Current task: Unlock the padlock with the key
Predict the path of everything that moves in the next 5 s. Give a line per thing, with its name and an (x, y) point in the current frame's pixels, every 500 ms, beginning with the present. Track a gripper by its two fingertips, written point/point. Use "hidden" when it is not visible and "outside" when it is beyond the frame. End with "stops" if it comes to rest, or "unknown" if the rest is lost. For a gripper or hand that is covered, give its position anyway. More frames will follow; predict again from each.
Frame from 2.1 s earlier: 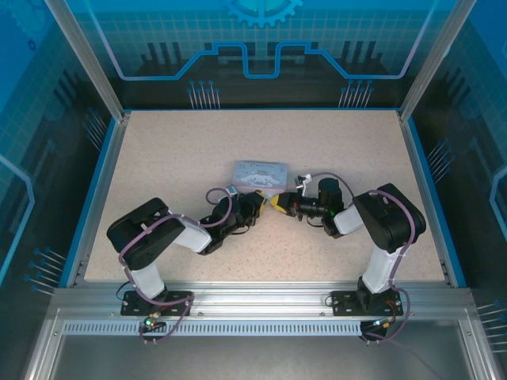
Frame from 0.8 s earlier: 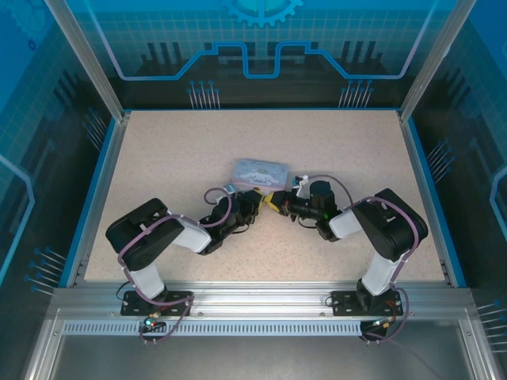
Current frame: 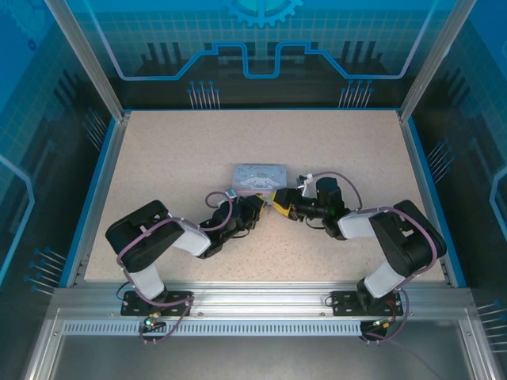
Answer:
small blue padlock: (262, 200) (262, 200) (261, 200) (260, 199) (259, 199) (258, 200) (258, 202) (256, 202) (255, 207) stops
small metal key: (269, 205) (268, 205) (267, 205) (265, 204) (264, 205) (263, 206) (262, 207) (261, 208) (259, 213) stops
robot's left gripper: (263, 202)/(264, 200) (264, 202)/(264, 200) (264, 203)/(265, 201) (262, 202)/(263, 200) (262, 202)/(263, 202) (263, 206)/(264, 206) (263, 206)/(263, 206) (262, 205)/(262, 205) (260, 217)/(268, 216) (255, 221)/(264, 217) (242, 205)/(252, 197)
robot's right gripper: (270, 198)/(274, 205) (269, 204)/(272, 209) (268, 204)/(269, 206) (267, 204)/(267, 204) (266, 205)/(266, 205) (265, 208)/(266, 208) (265, 207)/(265, 208) (264, 206)/(264, 207) (262, 211)/(262, 211) (263, 210)/(268, 219) (266, 210)/(276, 212)

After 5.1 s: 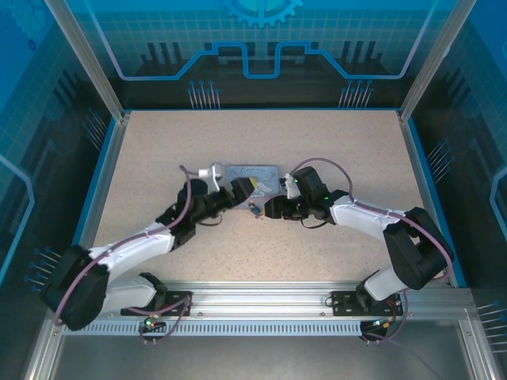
light blue tin box: (252, 186) (250, 185) (249, 183) (249, 181) (248, 179) (249, 177) (250, 176) stops
small blue padlock: (255, 209) (254, 206) (254, 205) (253, 203) (253, 202) (254, 200) (255, 199) (256, 198) (257, 196) stops
small metal key: (259, 216) hidden hidden hidden (254, 211) hidden hidden hidden (261, 208) stops
robot's left gripper: (242, 191)/(254, 183) (223, 178)/(242, 167) (224, 183)/(242, 171) (224, 185)/(242, 174) (233, 209)/(250, 202) (247, 211)/(260, 209) (253, 200)/(265, 200) (253, 199)/(264, 198) (253, 196)/(262, 194) (255, 195)/(258, 195) (260, 197)/(261, 196)
robot's right gripper: (265, 212)/(275, 213) (255, 213)/(267, 211) (256, 206)/(260, 206) (262, 206)/(268, 207) (257, 205)/(263, 207) (265, 206)/(271, 209) (267, 204)/(271, 206) (270, 199)/(271, 200) (262, 196)/(263, 197) (262, 197)/(262, 198) (270, 203)/(280, 205)

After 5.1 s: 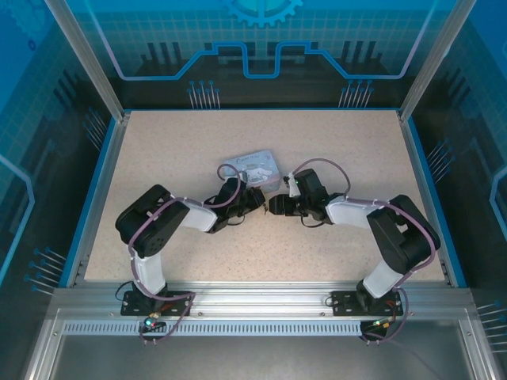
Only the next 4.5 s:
robot's left gripper: (261, 197)/(263, 197) (266, 201)/(267, 200) (266, 201)/(268, 200) (267, 200)/(269, 199) (266, 199)/(269, 198) (255, 212)/(267, 204) (248, 201)/(263, 193) (224, 187)/(239, 175) stops
robot's right gripper: (270, 206)/(281, 206) (267, 211)/(278, 207) (267, 212)/(274, 209) (267, 212)/(268, 212) (269, 207)/(275, 209) (273, 204)/(281, 205) (264, 207)/(274, 207) (254, 208)/(268, 204) (255, 211)/(268, 205) (259, 208)/(263, 206)

